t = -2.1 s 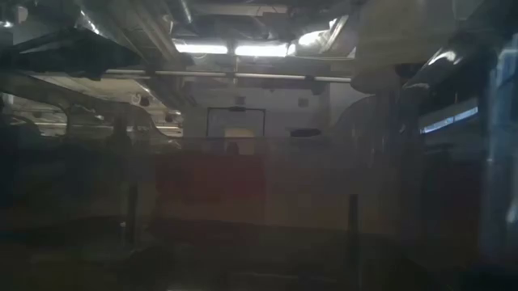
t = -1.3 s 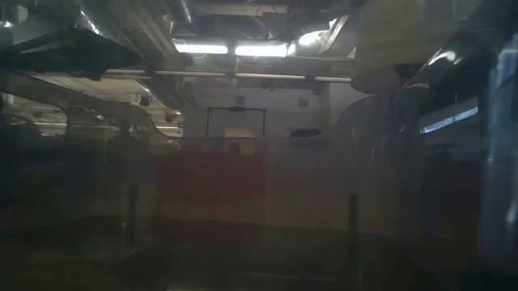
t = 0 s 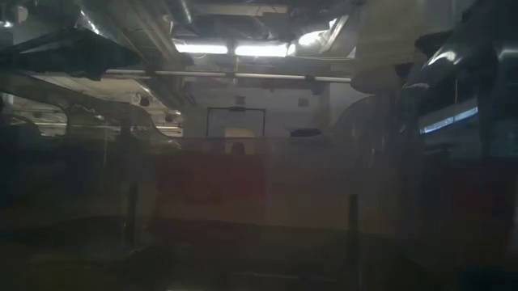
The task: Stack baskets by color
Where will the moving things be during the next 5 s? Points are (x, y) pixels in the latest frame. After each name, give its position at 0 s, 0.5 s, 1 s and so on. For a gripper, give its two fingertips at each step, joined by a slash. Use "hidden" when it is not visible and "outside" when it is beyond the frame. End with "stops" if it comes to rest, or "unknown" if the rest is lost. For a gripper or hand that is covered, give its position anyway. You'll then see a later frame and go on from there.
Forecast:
robot's right gripper: (418, 38)/(416, 41) outside (383, 20)/(383, 22) (381, 26)/(376, 37) (347, 100)/(349, 104) (345, 139)/(350, 140) (342, 145)/(346, 147) (339, 159)/(343, 160) (341, 167)/(344, 166) (341, 167)/(341, 167) (339, 148)/(339, 148)

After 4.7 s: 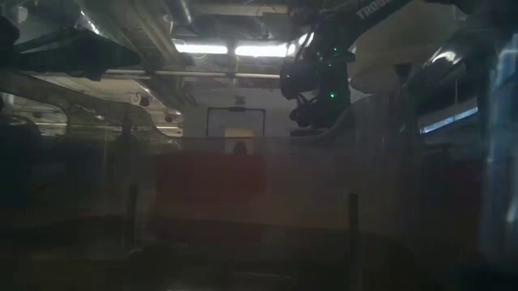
smoky gray plastic bin: (243, 198) (243, 198) (243, 198) (243, 198) (243, 198) (243, 198) (243, 198) (240, 196) (223, 182) (200, 160) (215, 160)
smoky gray plastic bin: hidden (310, 135) (298, 101) (276, 59) (262, 35) (245, 14) (207, 8) (190, 26) (204, 51) (202, 66) (219, 82)
robot's left gripper: (139, 54)/(136, 51) (139, 54)/(136, 51) (139, 54)/(136, 51) (136, 43)/(130, 36) (134, 2)/outside outside outside stops
robot's right gripper: (343, 166)/(343, 166) (326, 130)/(326, 130) (309, 84)/(309, 84) (312, 39)/(312, 39) (332, 4)/(332, 4) outside outside outside outside outside (340, 56)/(337, 56)

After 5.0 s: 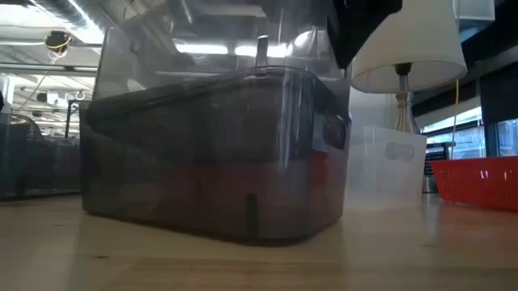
smoky gray plastic bin: (219, 82) (214, 99) (210, 116) stops
smoky gray plastic bin: (44, 160) (44, 160) (44, 160) (44, 160) (44, 160) (44, 160) (44, 160) (44, 160) (44, 160) (49, 151) (55, 95)
robot's left gripper: outside outside outside outside outside (25, 38)/(19, 18) outside outside outside outside (39, 15)/(39, 15)
robot's right gripper: (340, 56)/(337, 56) (330, 63)/(307, 66) outside outside outside outside outside outside outside outside outside

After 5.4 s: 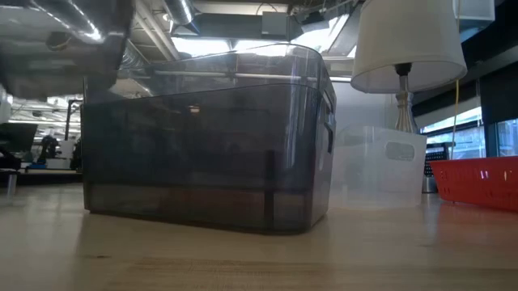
smoky gray plastic bin: (208, 159) (208, 159) (208, 159) (208, 159) (200, 159) (192, 159) (180, 159) (159, 158) (138, 157) (108, 155) (105, 154)
smoky gray plastic bin: (209, 120) (209, 120) (209, 120) (209, 120) (201, 120) (193, 121) (180, 122) (160, 122) (140, 123) (111, 121) (108, 120)
smoky gray plastic bin: (61, 40) (92, 34) (123, 27) (154, 20) (154, 25) (154, 30) (148, 33) (134, 36) (120, 38) (107, 45) (112, 55)
robot's left gripper: outside outside outside outside outside outside outside outside outside (198, 7)/(198, 7) (194, 19)/(199, 14)

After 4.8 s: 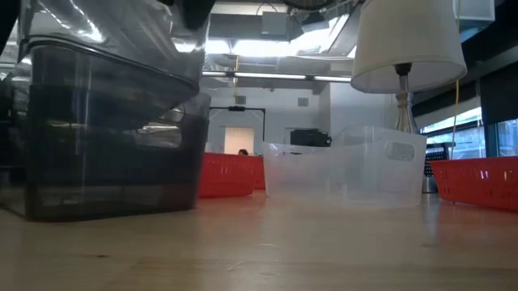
smoky gray plastic bin: (102, 154) (110, 154) (113, 154) (128, 156) (118, 156) (115, 156) (112, 156) (108, 156) (103, 157) stops
smoky gray plastic bin: (105, 120) (113, 120) (116, 120) (130, 126) (122, 126) (118, 127) (115, 128) (110, 129) (106, 130) stops
smoky gray plastic bin: (110, 50) (115, 61) (117, 62) (131, 58) (126, 60) (123, 64) (120, 68) (115, 80) (109, 95) (105, 103) (105, 103)
robot's left gripper: (197, 17)/(197, 17) (199, 27)/(209, 18) (184, 9)/outside (187, 9)/(187, 8) (179, 19)/(181, 17) (171, 27)/(176, 21) (158, 26)/(158, 26) (161, 32)/(164, 29) (143, 36)/(148, 31) outside outside
robot's right gripper: outside outside outside outside outside outside outside outside outside outside (391, 30)/(380, 43)

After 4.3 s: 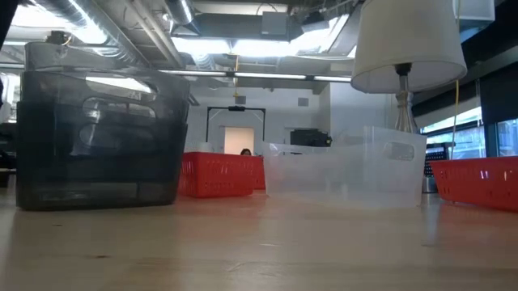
clear white plastic bin: (348, 169) (348, 169) (348, 169) (348, 169) (375, 168) (401, 167) (428, 165) (449, 162) (447, 168) stops
robot's right gripper: outside outside/(367, 8) (381, 61)/(377, 72) (361, 126)/(365, 129) (359, 156)/(364, 159) (363, 166)/(363, 166) (368, 152)/(368, 152) (378, 145)/(368, 143) (358, 89)/(341, 86) outside outside

